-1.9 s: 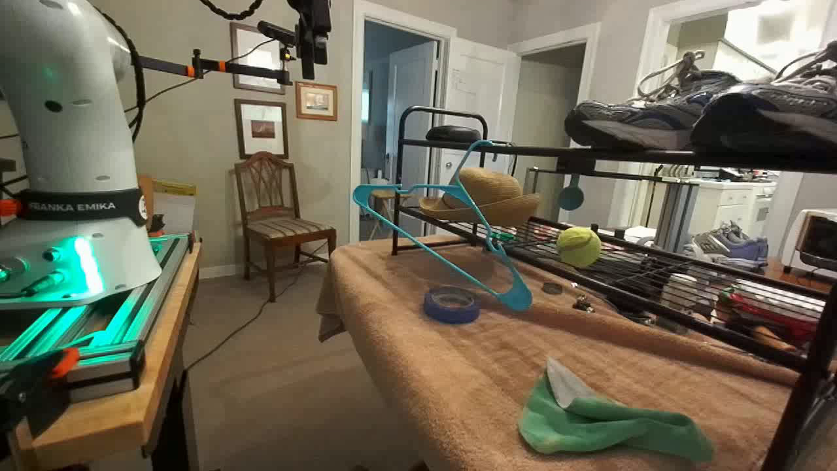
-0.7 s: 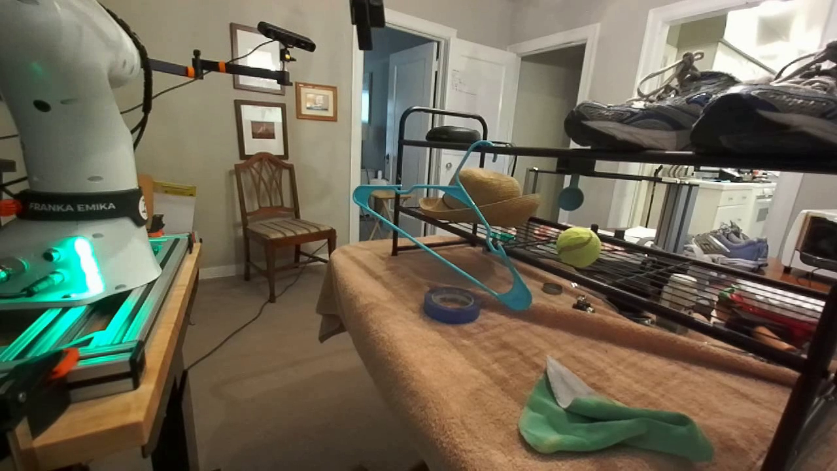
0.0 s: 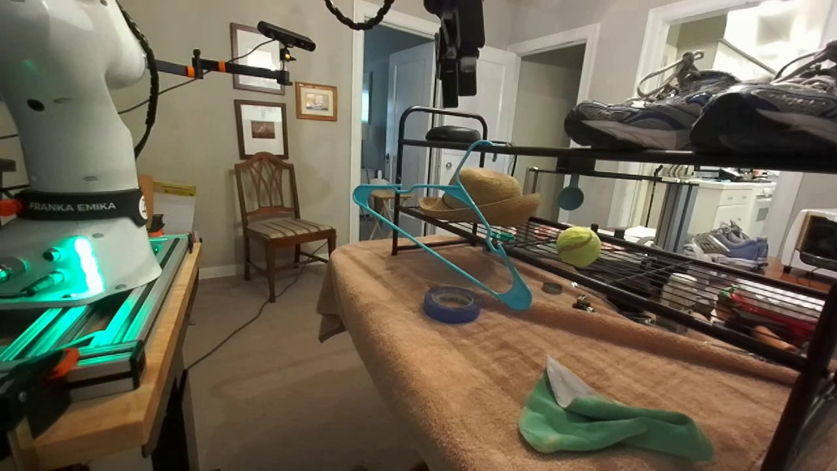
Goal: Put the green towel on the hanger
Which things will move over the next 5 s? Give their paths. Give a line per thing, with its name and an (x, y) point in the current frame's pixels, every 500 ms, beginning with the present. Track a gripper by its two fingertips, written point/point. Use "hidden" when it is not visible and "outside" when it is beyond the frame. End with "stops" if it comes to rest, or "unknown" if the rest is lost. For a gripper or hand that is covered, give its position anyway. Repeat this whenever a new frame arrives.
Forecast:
gripper: (467, 94)/(450, 106) (500, 136)/(480, 142) (525, 167)/(500, 170) (529, 176)/(504, 177) (552, 266)/(519, 248) (604, 347)/(556, 315) (621, 353)/(569, 321) (616, 387)/(567, 351) (626, 412)/(578, 375) (627, 422)/(584, 391) (621, 423)/(580, 395)

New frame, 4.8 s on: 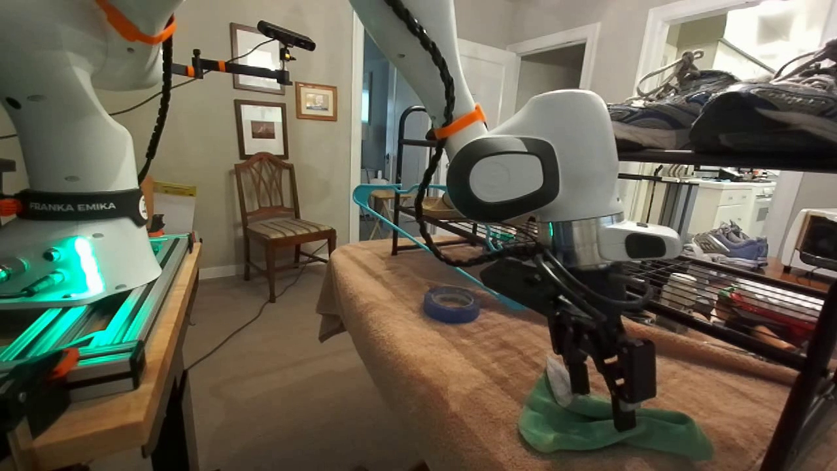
green towel: (604, 419) (604, 419) (603, 420) (598, 417) (574, 400) (550, 383) (516, 358) (464, 321) (448, 296) (447, 270) (458, 234)
gripper: (624, 425)/(581, 394) (614, 423)/(585, 403) (610, 428)/(593, 416) (602, 422)/(599, 420) (582, 394)/(580, 392) (533, 329)/(532, 328) (492, 282)/(491, 281) (469, 253)/(468, 253) (451, 235)/(450, 235) (457, 211)/(456, 211) (469, 182)/(467, 182)

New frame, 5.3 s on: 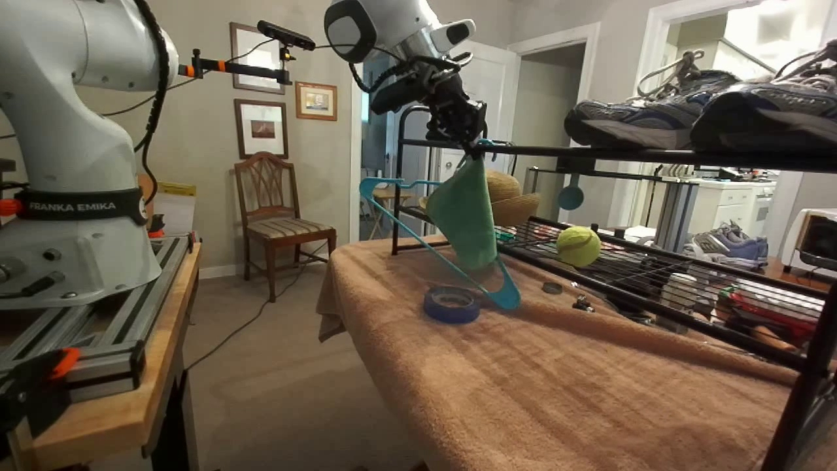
green towel: (464, 213) (459, 225) (447, 236) (439, 235) (443, 227) (441, 232) (431, 250) (428, 260) (425, 264) stops
gripper: (475, 160)/(474, 160) (460, 163)/(459, 163) (449, 174)/(447, 174) (439, 176)/(438, 176) (444, 164)/(443, 164) (438, 174)/(437, 174) (423, 196)/(422, 196) (413, 212)/(411, 211) (404, 221)/(402, 221) stops

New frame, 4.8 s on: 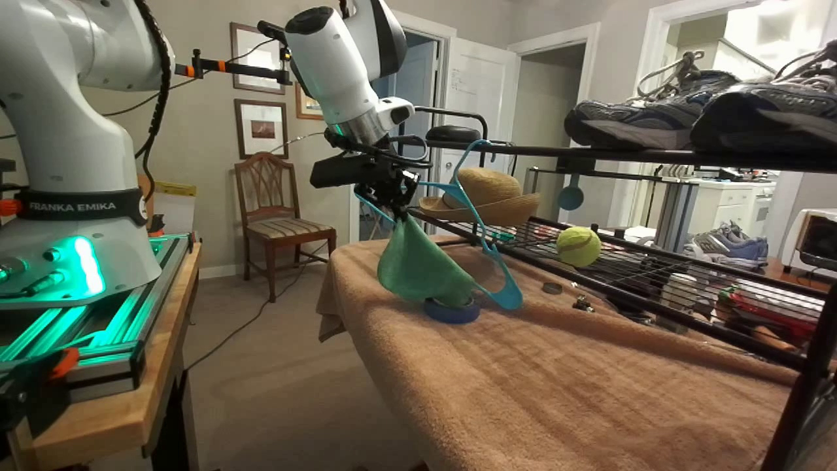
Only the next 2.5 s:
gripper: (402, 220)/(401, 220) (407, 219)/(395, 221) (414, 222)/(378, 226) (403, 237)/(364, 238) (374, 282)/(342, 272) (360, 300)/(330, 285)

